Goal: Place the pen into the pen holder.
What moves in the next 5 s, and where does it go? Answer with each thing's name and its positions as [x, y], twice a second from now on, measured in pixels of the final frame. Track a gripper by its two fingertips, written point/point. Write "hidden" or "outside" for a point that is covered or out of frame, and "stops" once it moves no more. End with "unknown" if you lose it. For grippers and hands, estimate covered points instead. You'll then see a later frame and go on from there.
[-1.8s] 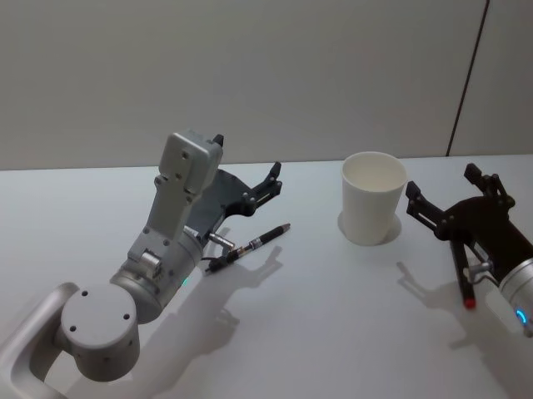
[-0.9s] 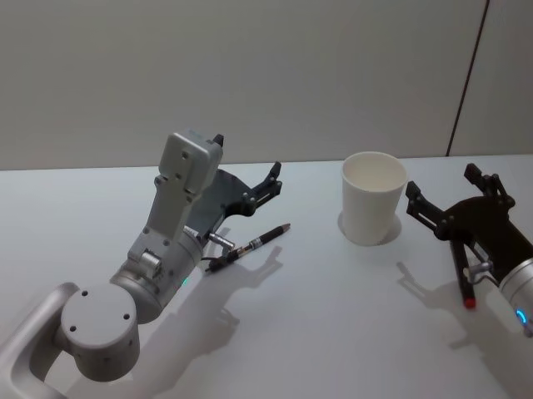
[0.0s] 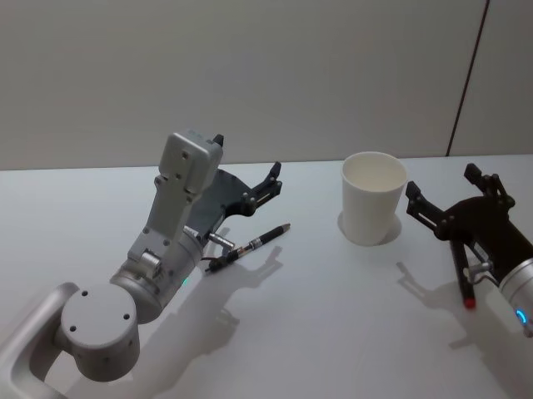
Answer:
robot's right gripper: [410, 184]/[466, 167] [410, 184]/[466, 167] [418, 189]/[475, 171] [446, 195]/[506, 178] [467, 195]/[529, 184] [475, 201]/outside [458, 221]/[518, 215] [443, 236]/[501, 229] [435, 246]/[491, 242] [431, 249]/[486, 246] [434, 249]/[478, 246]

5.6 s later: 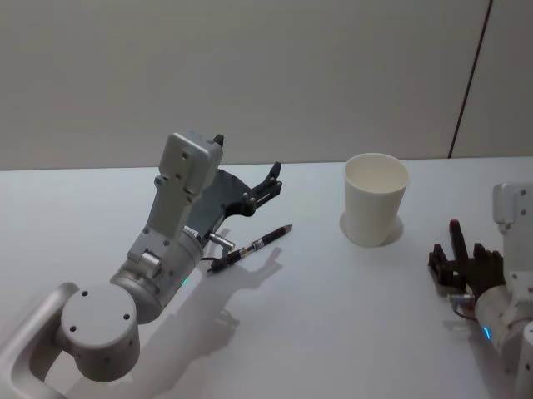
black marker with red ends: [461, 263] [461, 263] [462, 263] [461, 263] [461, 228] [460, 188] [443, 131] [415, 92] [388, 95] [361, 97] [348, 101]
robot's right gripper: [438, 249]/[474, 247] [442, 248]/[472, 247] [453, 248]/[464, 248] [452, 246]/[463, 246] [452, 220]/[463, 219] [450, 178]/[462, 176] [434, 126]/[446, 123] [405, 92]/[417, 87] [377, 90]/[387, 84] [347, 94]/[357, 88] [340, 101]/[350, 94]

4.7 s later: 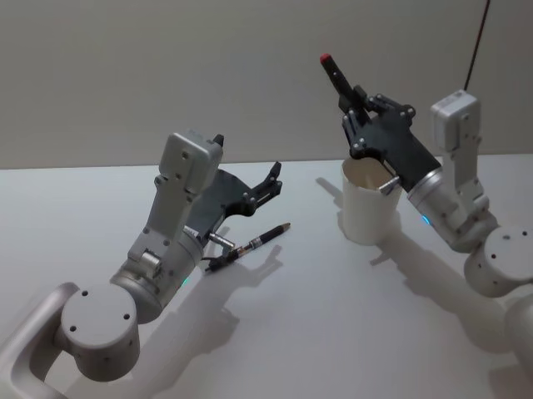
black marker with red ends: [351, 98] [349, 122] [352, 172] [359, 175] stops
robot's right gripper: [343, 96]/[353, 90] [339, 104]/[348, 97] [334, 107]/[350, 97] [322, 115]/[360, 90] [331, 116]/[380, 87] [370, 110]/[424, 86] [381, 118]/[436, 95] [399, 147]/[455, 128] [408, 179]/[465, 161] [409, 185]/[466, 167] [410, 184]/[466, 167]

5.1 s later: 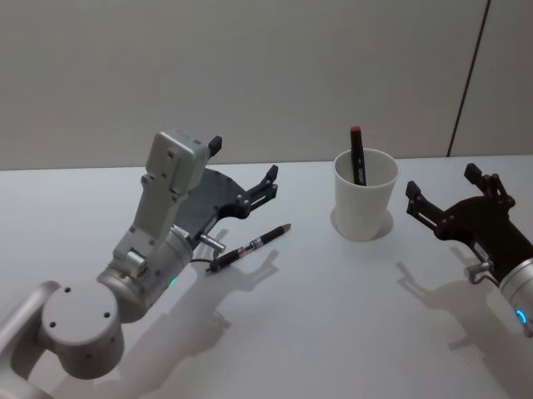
robot's left gripper: [220, 142]/[272, 171] [205, 152]/[254, 183] [211, 171]/[254, 205] [222, 195]/[260, 229] [224, 212]/[261, 244] [223, 227]/[260, 255] [222, 232]/[258, 261] [221, 232]/[257, 260] [221, 235]/[257, 263] [223, 237]/[258, 265] [231, 243]/[251, 259]

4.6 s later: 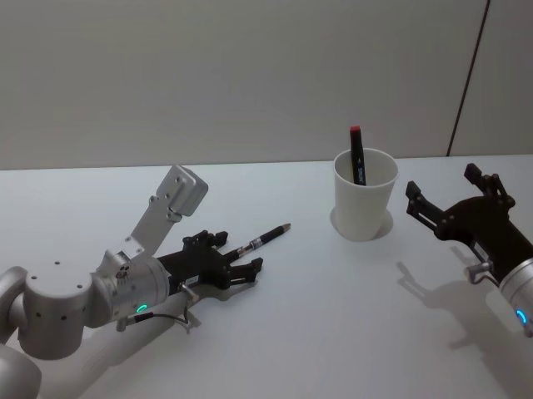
black and silver ballpoint pen: [248, 248] [249, 248] [248, 248] [246, 239] [240, 196] [238, 160] [244, 132] [291, 137] [330, 142] [352, 153] [360, 161]
robot's left gripper: [224, 238]/[257, 264] [233, 245]/[249, 258] [236, 250]/[242, 254] [237, 240]/[243, 245] [228, 194]/[235, 199] [215, 152]/[223, 156] [228, 134]/[236, 139] [279, 141]/[286, 147] [315, 146]/[322, 152] [335, 157]/[342, 164] [342, 165]/[349, 172]

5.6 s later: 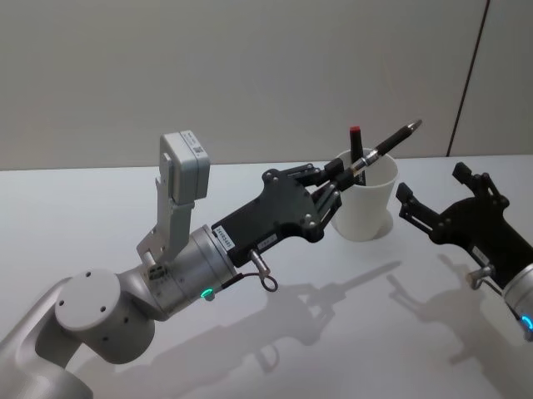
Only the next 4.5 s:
black and silver ballpoint pen: [362, 165] [362, 165] [362, 165] [362, 165] [362, 165] [362, 165] [362, 165] [362, 165] [362, 165] [364, 176]
robot's right gripper: [401, 186]/[456, 166] [399, 189]/[450, 172] [415, 185]/[456, 179] [423, 174]/[450, 181] [399, 157]/[422, 166] [381, 142]/[403, 155] [369, 133]/[393, 149] [357, 128]/[381, 145] [358, 129]/[371, 139] [364, 135]/[368, 137]

